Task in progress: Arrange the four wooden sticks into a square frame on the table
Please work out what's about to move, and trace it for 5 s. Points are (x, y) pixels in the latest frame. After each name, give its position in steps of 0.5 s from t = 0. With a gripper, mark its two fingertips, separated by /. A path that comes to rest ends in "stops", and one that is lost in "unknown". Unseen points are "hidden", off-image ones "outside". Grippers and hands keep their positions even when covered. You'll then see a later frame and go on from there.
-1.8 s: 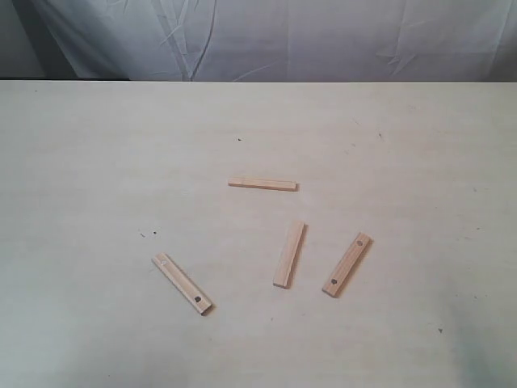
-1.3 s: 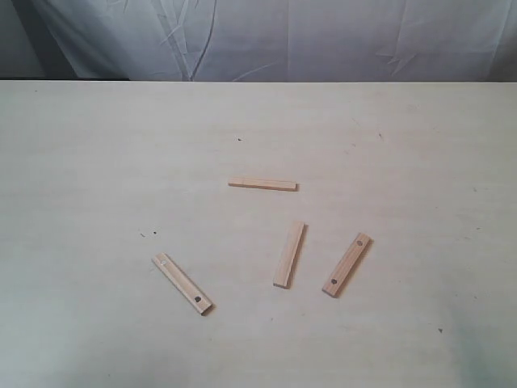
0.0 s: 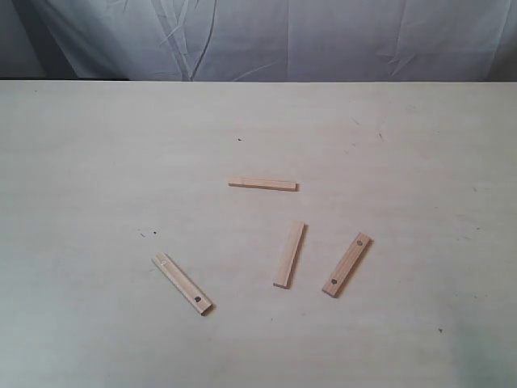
plain wooden stick: (289, 255) (289, 255) (289, 255) (289, 255) (289, 255) (289, 255) (286, 255) (279, 248) (254, 216) (234, 191) (234, 193)
robot's left gripper: outside (18, 178)/(19, 179) (215, 217)/(215, 218) (293, 227)/(294, 227) (289, 241)/(311, 249) (285, 243)/(307, 252) (278, 248)/(307, 260) (279, 245)/(293, 251) (230, 180)/(246, 183) (232, 191)/(247, 193) (229, 191)/(246, 193)

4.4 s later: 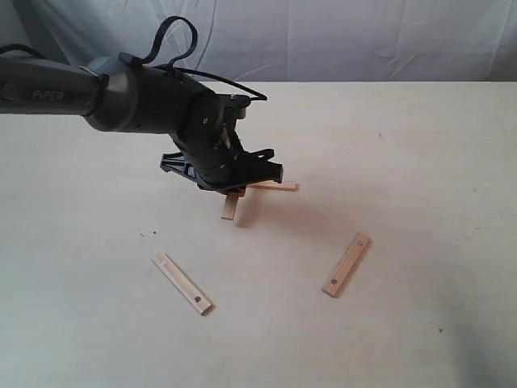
robot's left gripper: (232, 192)/(246, 193) (231, 191)/(245, 193) (217, 193)/(236, 197) (194, 139)/(195, 139) (121, 133)/(122, 133) (43, 119)/(43, 119) (2, 105)/(3, 106) stops
robot's right gripper: outside outside outside outside outside outside outside outside (499, 192)/(499, 192) (363, 240)/(363, 240) (324, 248)/(359, 262)

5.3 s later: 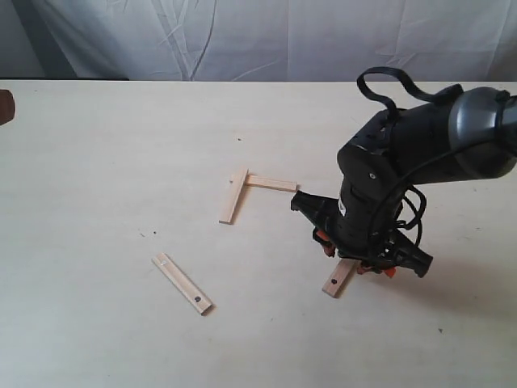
darker wooden stick with two dots: (347, 264) (326, 226) (302, 192) (272, 183) (279, 203) (279, 205) stops
pale wooden stick with two dots: (183, 284) (183, 284) (183, 284) (183, 284) (183, 284) (183, 284) (183, 284) (192, 270) (240, 188) (242, 211) (246, 216)
robot's left gripper: (2, 106)/(2, 106) (2, 107)/(2, 107) (2, 107)/(2, 107) (2, 107)/(2, 107) (2, 107)/(2, 107) (1, 106)/(1, 106) outside outside stops
robot's right gripper: (333, 252)/(365, 269) (340, 266)/(356, 274) (289, 175)/(305, 179) (266, 187)/(281, 189) (271, 205)/(288, 207) (239, 192)/(266, 194) (165, 270)/(194, 259) (175, 283)/(191, 274) (238, 196)/(246, 184) (243, 221)/(249, 209) (246, 218)/(257, 200)

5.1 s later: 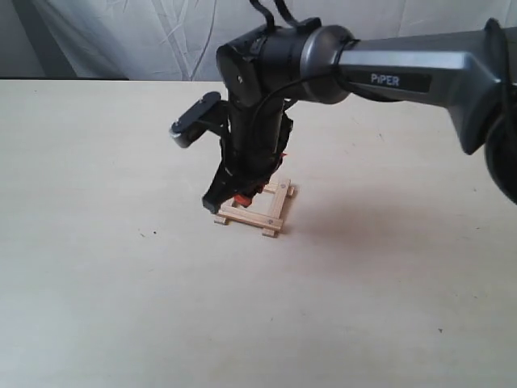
robot's right gripper: (243, 207)/(256, 190) (287, 163)/(288, 163) (385, 148)/(385, 148) (405, 121)/(405, 121) (484, 65)/(485, 65) outside outside outside outside outside outside

